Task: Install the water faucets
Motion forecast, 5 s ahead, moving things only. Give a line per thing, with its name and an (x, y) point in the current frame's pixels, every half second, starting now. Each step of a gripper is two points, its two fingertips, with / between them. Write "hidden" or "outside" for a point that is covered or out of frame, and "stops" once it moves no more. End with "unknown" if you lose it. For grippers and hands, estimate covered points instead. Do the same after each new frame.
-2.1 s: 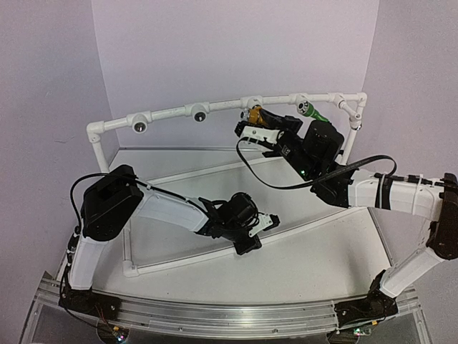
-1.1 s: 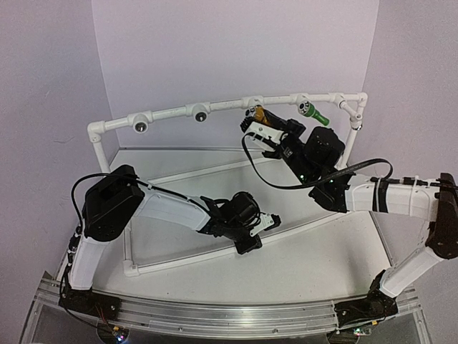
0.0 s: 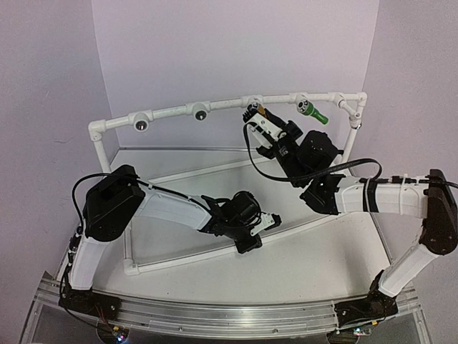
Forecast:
orange faucet: (259, 113) (260, 112) (262, 110) (263, 109) (265, 108) (267, 107) (269, 107) (270, 107) (272, 108) stops
right gripper: (266, 110)/(258, 118) (266, 109)/(258, 116) (268, 110)/(258, 115) (269, 110)/(259, 113) (270, 110)/(260, 112) (271, 111)/(262, 111) (271, 113)/(263, 109) (271, 114)/(264, 108) (271, 115)/(266, 107) stops

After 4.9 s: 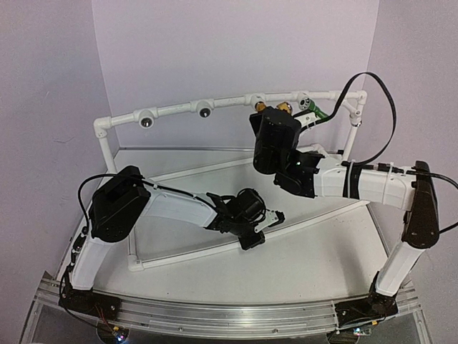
orange faucet: (274, 110) (273, 112) (273, 112) (275, 118) (310, 200) (328, 221) (331, 221) (330, 220) (326, 213) (303, 206) (289, 208)
left gripper: (264, 242)/(260, 234) (264, 242)/(260, 234) (264, 242)/(260, 234) (265, 244)/(260, 236) (265, 244)/(260, 236) (264, 248)/(260, 237) (267, 241)/(266, 235) (269, 236)/(270, 232) (273, 223)/(274, 218) (277, 208)/(278, 203) (274, 208)/(276, 203)
right gripper: (268, 117)/(268, 107) (266, 117)/(266, 107) (266, 118)/(267, 108) (256, 113)/(264, 101) (241, 127)/(255, 107) (290, 200)/(292, 174) (332, 206)/(340, 187) (347, 217)/(335, 207) (335, 207)/(330, 200) (304, 194)/(303, 189) (287, 193)/(288, 188)

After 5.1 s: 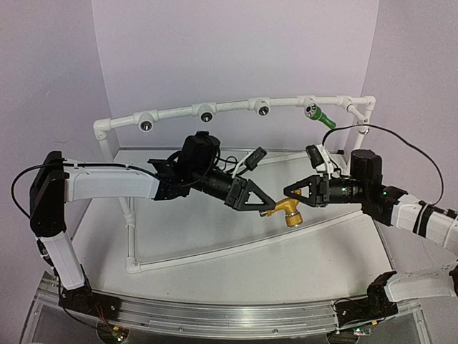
orange faucet: (287, 209) (283, 206) (279, 206) (277, 209) (274, 212) (276, 204) (298, 162) (293, 136) (280, 121) (278, 121) (276, 119)
left gripper: (273, 209)/(276, 204) (268, 211)/(269, 206) (264, 213)/(265, 208) (261, 214)/(262, 209) (258, 215)/(259, 210) (251, 218)/(252, 212) (256, 244)/(256, 239) (258, 255)/(254, 245) (257, 257)/(252, 243) (257, 253)/(252, 243) (257, 253)/(252, 243)
right gripper: (285, 193)/(286, 188) (280, 189)/(281, 184) (276, 191)/(276, 185) (270, 200)/(272, 194) (264, 209)/(267, 202) (265, 203)/(268, 196) (283, 162)/(290, 152) (281, 138)/(286, 127) (272, 124)/(275, 114) (269, 124)/(272, 114) (268, 121)/(271, 111)

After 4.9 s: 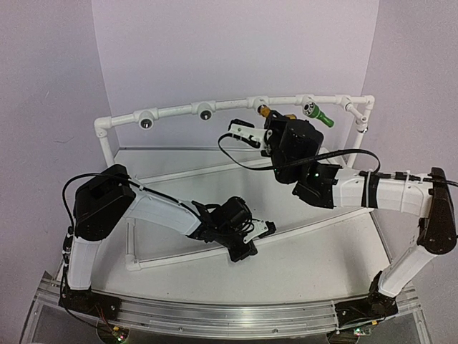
orange faucet: (277, 120) (273, 118) (272, 119) (271, 120) (271, 120) (270, 120) (269, 120) (268, 120) stops
left gripper: (257, 253)/(252, 243) (257, 253)/(252, 243) (259, 251)/(254, 242) (263, 251)/(259, 242) (265, 251)/(260, 242) (265, 251)/(261, 242) (266, 252)/(262, 242) (266, 257)/(262, 247) (266, 262)/(262, 251) (266, 267)/(263, 255) (261, 256)/(259, 245)
right gripper: (268, 121)/(272, 112) (265, 119)/(270, 110) (263, 118)/(270, 111) (263, 117)/(271, 111) (262, 117)/(271, 111) (261, 117)/(271, 112) stops

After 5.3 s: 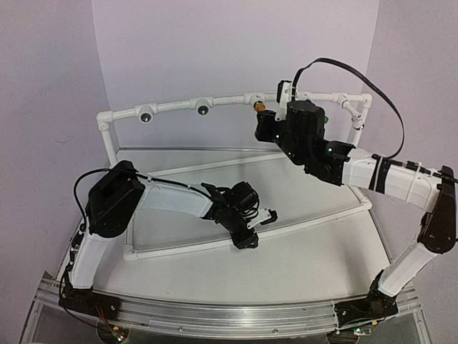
orange faucet: (265, 120) (263, 119) (263, 119) (261, 118) (260, 116) (261, 114) (269, 131) (293, 187) (307, 224) (308, 232) (308, 239)
left gripper: (257, 247)/(256, 236) (256, 242)/(255, 234) (256, 242)/(255, 234) (257, 241)/(255, 233) (258, 240)/(257, 232) (260, 239)/(258, 231) (261, 239)/(259, 231) (261, 239)/(259, 231) (261, 240)/(259, 231) (260, 241)/(258, 233) (261, 237)/(260, 231)
right gripper: (258, 114)/(269, 112) (259, 113)/(269, 111) (259, 112)/(270, 110) (261, 109)/(269, 112) (264, 107)/(267, 115) (267, 105)/(267, 115) (270, 108)/(266, 120) (274, 118)/(266, 138) (280, 143)/(272, 162) (289, 189)/(289, 197) (295, 231)/(302, 227)

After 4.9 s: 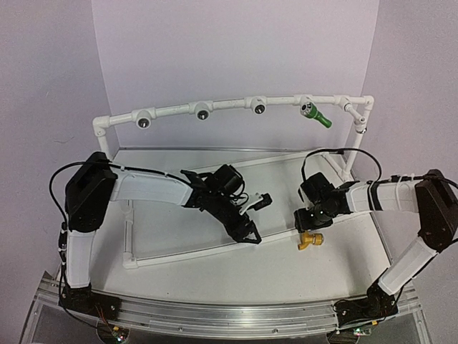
orange faucet: (309, 239) (288, 231) (269, 224) (263, 221) (255, 214) (248, 193) (247, 181) (246, 179) (264, 171) (270, 155) (268, 136)
left gripper: (260, 242)/(258, 234) (252, 207)/(252, 203) (249, 201)/(249, 195) (254, 209)/(254, 202) (245, 208)/(245, 203) (231, 192)/(232, 187) (225, 181)/(226, 176) (224, 180)/(226, 175) (221, 183)/(219, 175) (232, 206)/(228, 196) (249, 235)/(244, 224)
right gripper: (297, 229)/(303, 227) (273, 226)/(279, 219) (254, 220)/(260, 212) (247, 218)/(254, 210) (247, 212)/(261, 199) (245, 202)/(260, 189) (237, 184)/(246, 180) (230, 180)/(235, 177) (248, 174)/(253, 169) (259, 157)/(264, 150) (264, 136)/(268, 127)

